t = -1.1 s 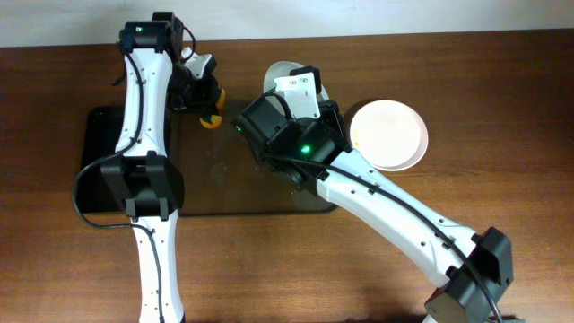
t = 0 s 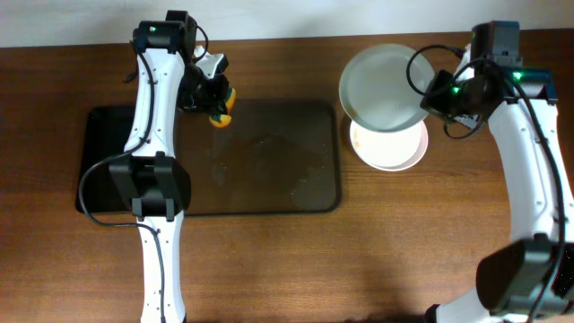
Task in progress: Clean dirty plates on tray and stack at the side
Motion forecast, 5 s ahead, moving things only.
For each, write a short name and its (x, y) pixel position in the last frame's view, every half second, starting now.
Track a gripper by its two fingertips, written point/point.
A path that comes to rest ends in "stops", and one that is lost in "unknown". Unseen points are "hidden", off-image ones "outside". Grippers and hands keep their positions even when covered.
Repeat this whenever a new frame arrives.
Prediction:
green and yellow sponge: (223, 109) (192, 104) (161, 99) (156, 118) (150, 137) (144, 156) stops
pale gray plate: (387, 88) (387, 111) (388, 134) stops
robot's left gripper: (227, 112)/(227, 112) (227, 112)/(227, 112) (166, 94)/(166, 94) (128, 132)/(128, 132) (115, 160)/(153, 143) (58, 116)/(106, 88) stops
robot's right gripper: (427, 103)/(427, 104) (424, 139)/(427, 141) (369, 105)/(400, 114) (340, 109)/(376, 113) (340, 111)/(376, 115) (372, 92)/(421, 92) (399, 87)/(457, 87) (410, 171)/(464, 162) (393, 202)/(439, 194) (400, 196)/(447, 191) (400, 196)/(447, 191)

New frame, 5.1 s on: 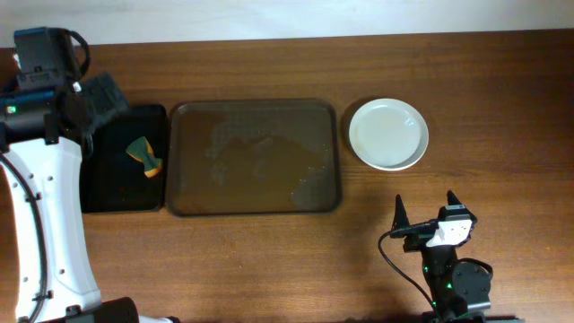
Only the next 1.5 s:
robot's left gripper: (61, 128)/(110, 100) (66, 178)/(123, 159) (118, 212)/(168, 202) (120, 212)/(169, 203)

